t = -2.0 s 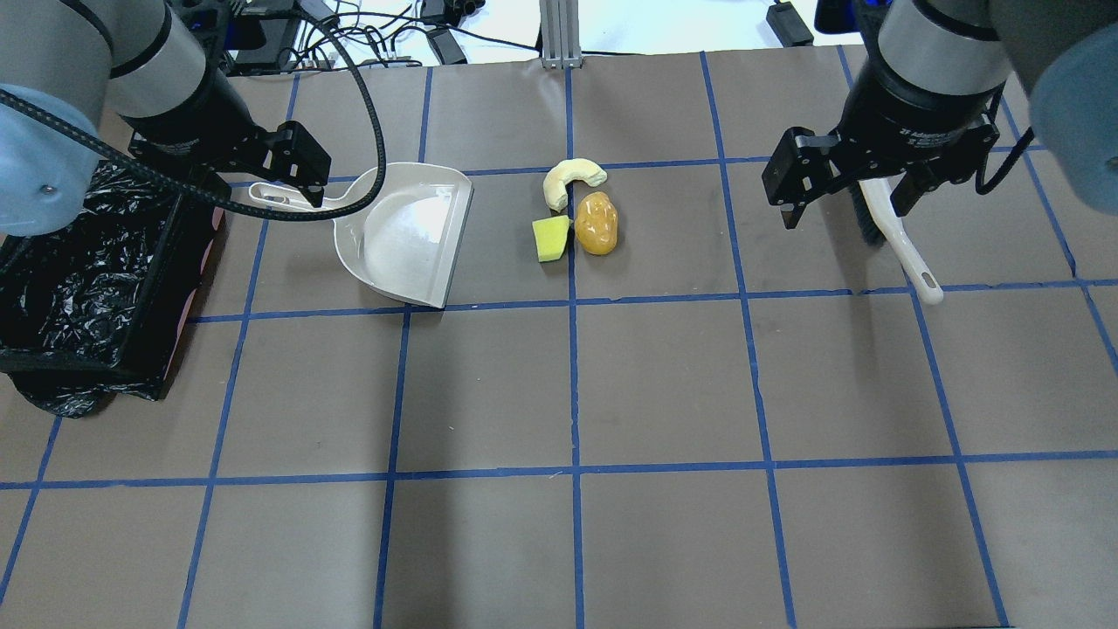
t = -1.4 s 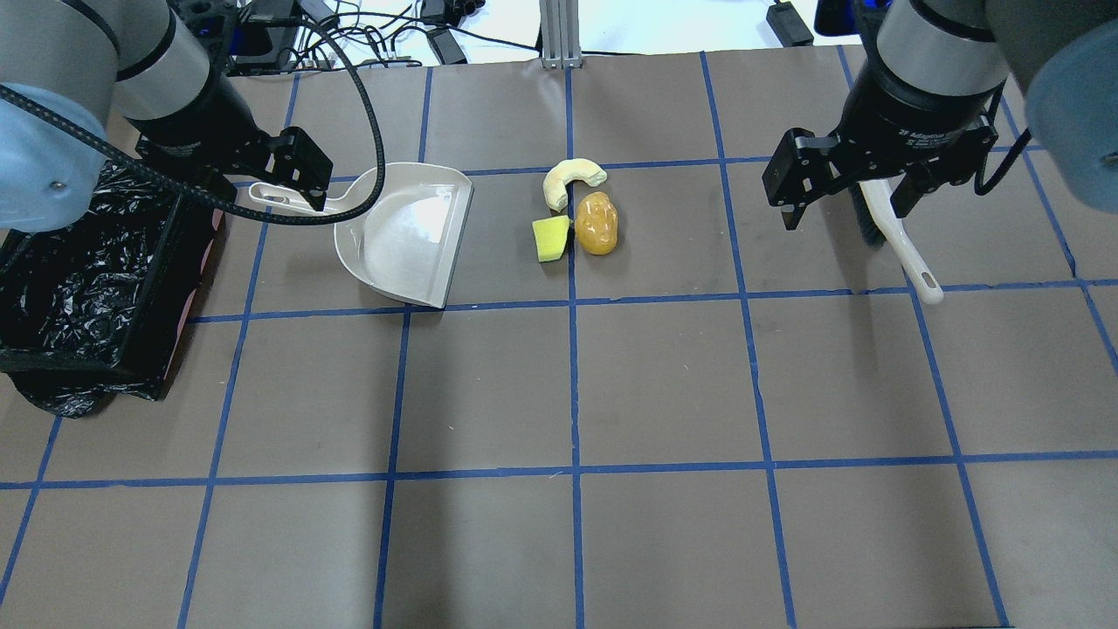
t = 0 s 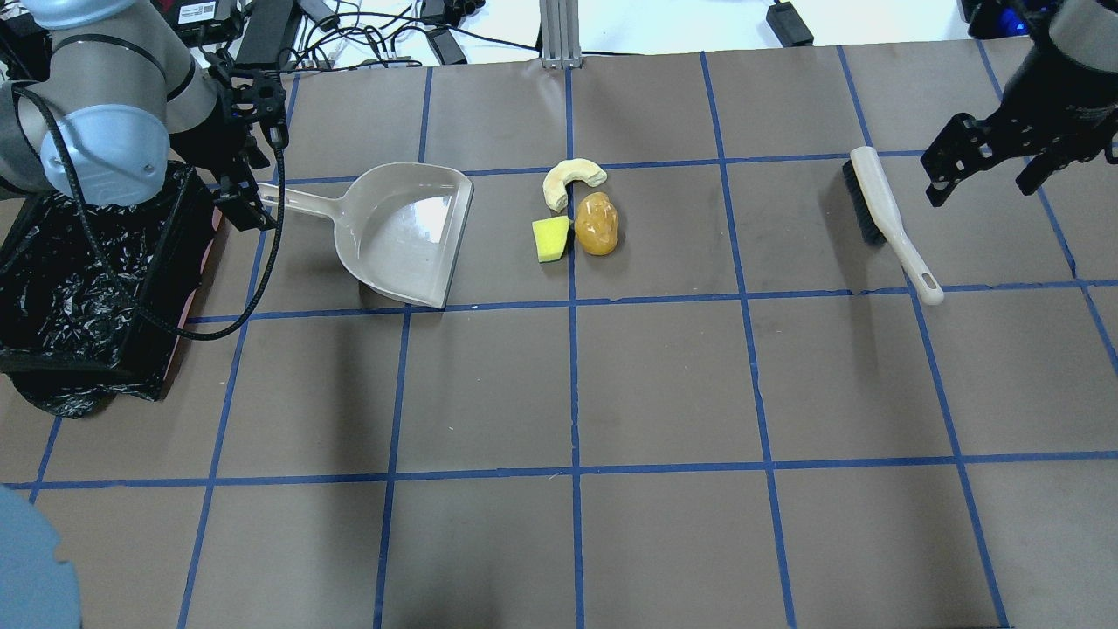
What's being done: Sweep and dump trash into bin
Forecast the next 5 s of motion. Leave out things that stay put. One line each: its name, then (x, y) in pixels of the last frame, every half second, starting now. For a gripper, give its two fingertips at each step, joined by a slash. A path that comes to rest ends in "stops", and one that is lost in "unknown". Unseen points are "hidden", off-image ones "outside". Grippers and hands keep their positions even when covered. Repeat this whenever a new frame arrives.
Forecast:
white hand brush with black bristles: (886, 217) (886, 217) (886, 217) (886, 217) (886, 217) (886, 217) (886, 217) (886, 217) (884, 215) (870, 204) (824, 197)
robot's left gripper: (265, 172)/(272, 228) (287, 179)/(288, 232) (296, 190)/(289, 242) (292, 196)/(285, 248) (284, 178)/(277, 230) (281, 169)/(274, 221) (288, 182)/(281, 230) (288, 194)/(281, 231) (289, 195)/(284, 227) (292, 200)/(289, 218) (295, 199)/(292, 217)
robot's right gripper: (932, 201)/(1015, 191) (939, 215)/(1010, 206) (908, 247)/(972, 240) (893, 263)/(954, 257) (890, 271)/(945, 266) (888, 276)/(940, 271) (888, 276)/(930, 273) (891, 279)/(921, 277) (901, 277)/(918, 276) (892, 265)/(909, 264) (833, 258)/(851, 258)

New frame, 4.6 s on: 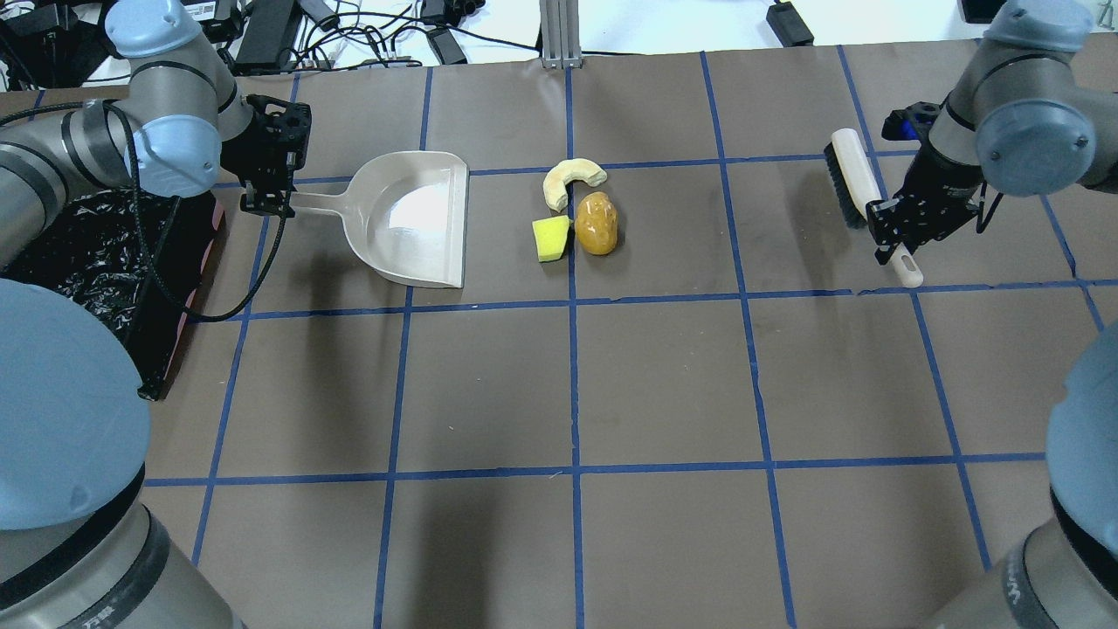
white hand brush with black bristles: (866, 201) (809, 196) (758, 194) (717, 200) (677, 205) (639, 211) (607, 215) (568, 211) (531, 214) (495, 220) (464, 222)
yellow sponge piece: (550, 238) (550, 238) (550, 238) (550, 238) (550, 238) (549, 238) (540, 239) (510, 247) (479, 255) (448, 262) (423, 261)
orange-brown potato-shaped piece: (597, 224) (597, 224) (597, 224) (597, 224) (597, 224) (594, 224) (578, 226) (546, 227) hidden hidden hidden
pale curved peel piece: (570, 178) (570, 178) (570, 178) (570, 178) (570, 178) (570, 178) (567, 178) (543, 180) hidden hidden hidden
robot's right gripper: (879, 262)/(897, 261) (816, 257)/(834, 257) (746, 247)/(763, 249) (697, 253)/(715, 255) (657, 264)/(675, 266) (627, 265)/(644, 268) (594, 271)/(610, 274) (552, 266)/(568, 270) (510, 269)/(526, 274) (475, 274)/(491, 279) (433, 271)/(450, 278)

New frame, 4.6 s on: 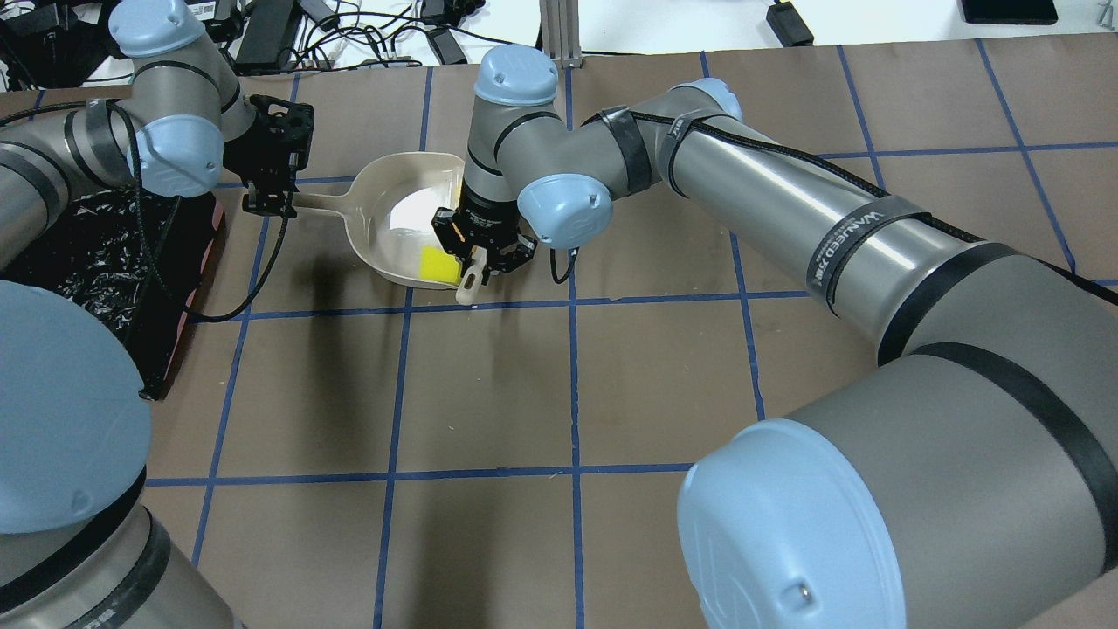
beige dustpan: (400, 217) (400, 217) (400, 217) (398, 215) (393, 213) (388, 210) (327, 186) (253, 171) (151, 185) (82, 211) (36, 250)
white hand brush with black bristles: (486, 222) (457, 222) (429, 222) (451, 209) (529, 182) (606, 155) (736, 152) (843, 157) (884, 182) (892, 197) (890, 208)
yellow sponge piece: (440, 264) (417, 260) (393, 257) (381, 253) (382, 249) (383, 245) (324, 224) (252, 212) (151, 227) (81, 253) (26, 293)
orange-brown potato-shaped piece: hidden hidden hidden hidden hidden (414, 220) (357, 196) (285, 182) (184, 194) (116, 221) (62, 262)
pale curved peel piece: hidden hidden hidden hidden hidden (407, 175) (347, 151) (273, 136) (170, 147) (104, 172) (58, 207)
robot's left gripper: (295, 200)/(292, 218) (295, 200)/(292, 218) (294, 199)/(292, 217) (294, 199)/(291, 217) (292, 198)/(289, 217) (282, 191)/(280, 209) (220, 173)/(218, 192) (121, 169)/(120, 190) (3, 197)/(4, 218) outside outside
robot's right gripper: (465, 274)/(482, 280) (423, 271)/(440, 278) (392, 276)/(408, 283) (399, 264)/(417, 271) (461, 243)/(478, 249) (588, 210)/(606, 214) (751, 201)/(771, 203) (857, 221)/(876, 221) (897, 246)/(916, 245) (901, 262)/(919, 261) (901, 271)/(918, 271)

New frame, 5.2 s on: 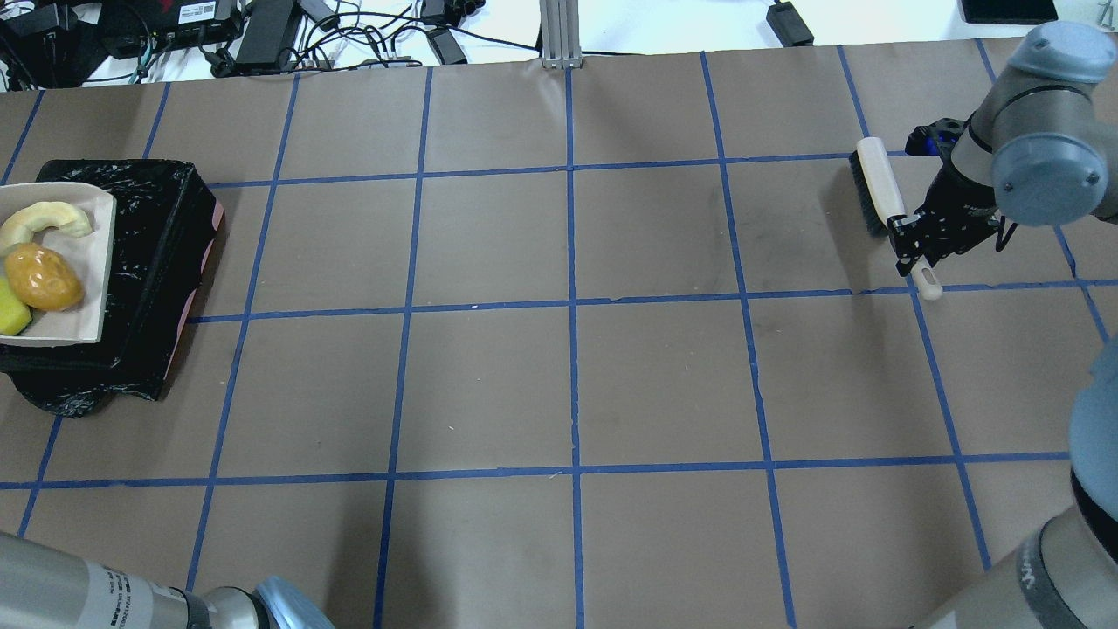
beige dustpan: (21, 266) (8, 282) (0, 295) (0, 299) (0, 295) (0, 294) (0, 284) (0, 274) (0, 263) stops
yellow sponge piece: (7, 309) hidden hidden hidden hidden hidden hidden hidden (75, 335) stops
orange-brown potato-shaped piece: (44, 278) (21, 300) (4, 313) (6, 307) (12, 302) (29, 296) (57, 300) (86, 305) (115, 310) stops
pale curved peel piece: (42, 222) (29, 241) (20, 255) (17, 258) (26, 255) (25, 255) (29, 251) (33, 247) (38, 243) (36, 241) (34, 234)
robot's right gripper: (900, 273)/(918, 272) (901, 274)/(919, 273) (896, 273)/(927, 271) (897, 257)/(962, 253) (933, 228)/(1009, 223) (945, 204)/(1031, 197) (849, 200)/(936, 190) (797, 206)/(884, 195) stops

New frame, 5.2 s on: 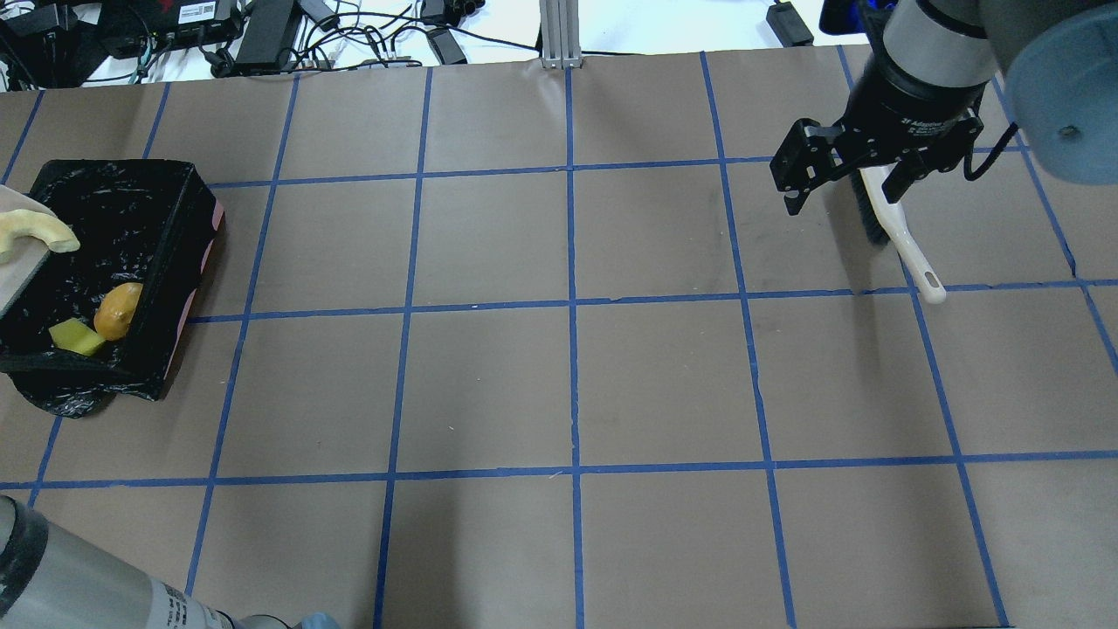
beige dustpan: (0, 252) (0, 246) (2, 240) (52, 210) (187, 171) (333, 155) (362, 178) (390, 200) (395, 213) (387, 223) (386, 225)
pale curved peel piece: (33, 229) (146, 219) (140, 225) (140, 225) hidden (140, 225) stops
robot's left gripper: outside outside outside outside (56, 105)/(46, 127) (224, 136)/(221, 156) (278, 175)/(276, 192) (289, 192)/(287, 209) (286, 194)/(282, 212) (278, 195)/(273, 213) (277, 173)/(268, 215)

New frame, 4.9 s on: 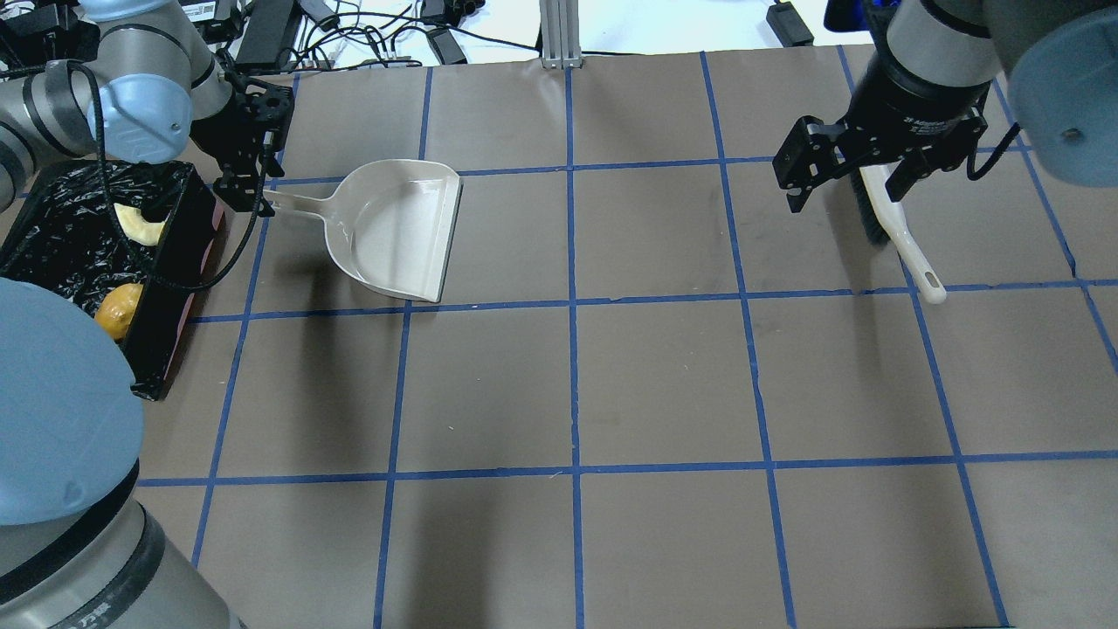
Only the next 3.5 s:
robot's left gripper: (279, 182)/(271, 215) (274, 136)/(274, 188) (260, 112)/(289, 160) (241, 124)/(305, 151) (218, 153)/(300, 158) (210, 163)/(294, 166) (197, 179)/(283, 184) (195, 181)/(282, 187)

